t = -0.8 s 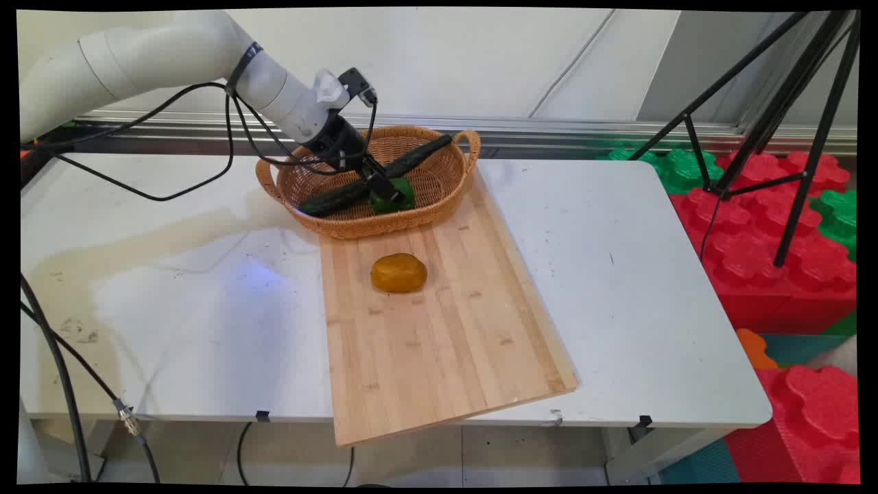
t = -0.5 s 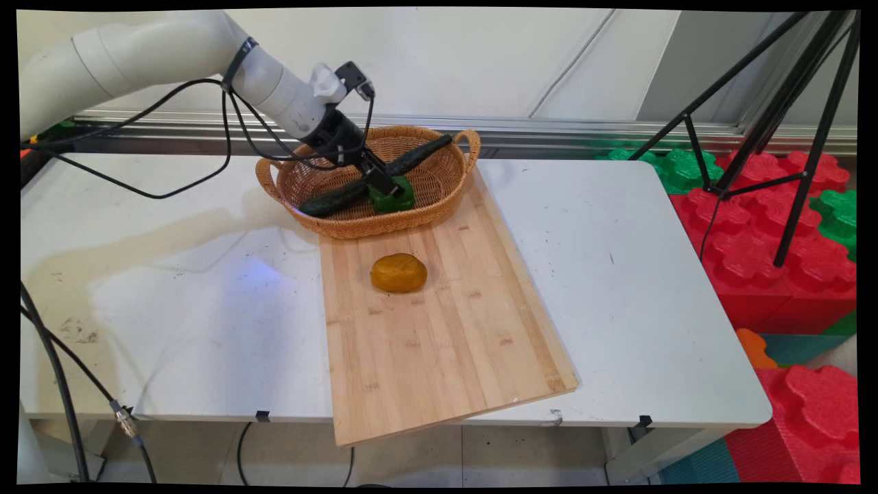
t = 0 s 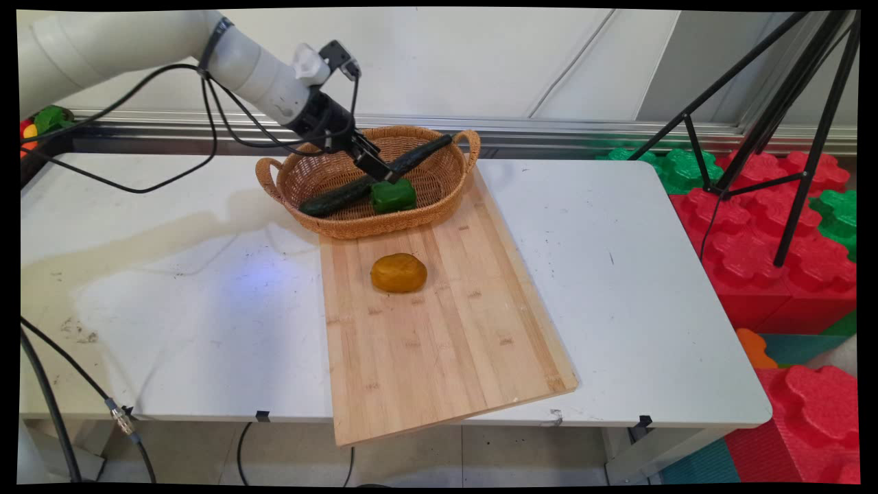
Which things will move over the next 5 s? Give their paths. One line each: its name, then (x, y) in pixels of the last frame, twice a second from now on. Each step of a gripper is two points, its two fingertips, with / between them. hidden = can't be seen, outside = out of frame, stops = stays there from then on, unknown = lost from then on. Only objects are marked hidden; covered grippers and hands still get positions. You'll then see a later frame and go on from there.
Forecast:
black two-finger gripper: (395, 180)/(379, 151) (378, 167)/(358, 138) (356, 160)/(338, 129) (336, 152)/(321, 120) (331, 149)/(317, 114) (338, 168)/(328, 130) (352, 212)/(346, 172) (367, 256)/(364, 213) (383, 274)/(381, 232) (398, 288)/(396, 245) (409, 295)/(405, 255)

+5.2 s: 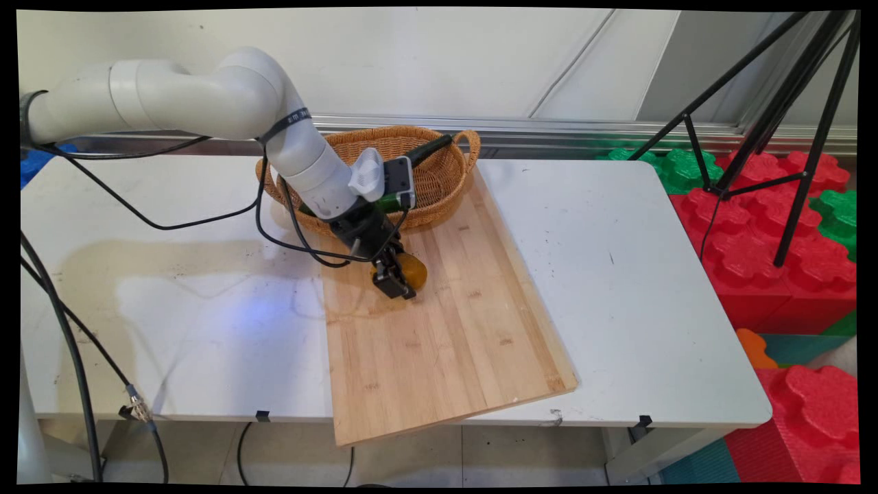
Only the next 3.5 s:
yellow-brown potato: (399, 273) (403, 269) (401, 257) (397, 226) (383, 190) (366, 152) (348, 115) (345, 122)
black two-finger gripper: (412, 296)/(407, 258) (417, 289)/(410, 262) (416, 276)/(409, 250) (416, 245)/(407, 220) (403, 207)/(394, 184) (387, 168)/(378, 146) (372, 129)/(362, 108) (364, 135)/(356, 115)

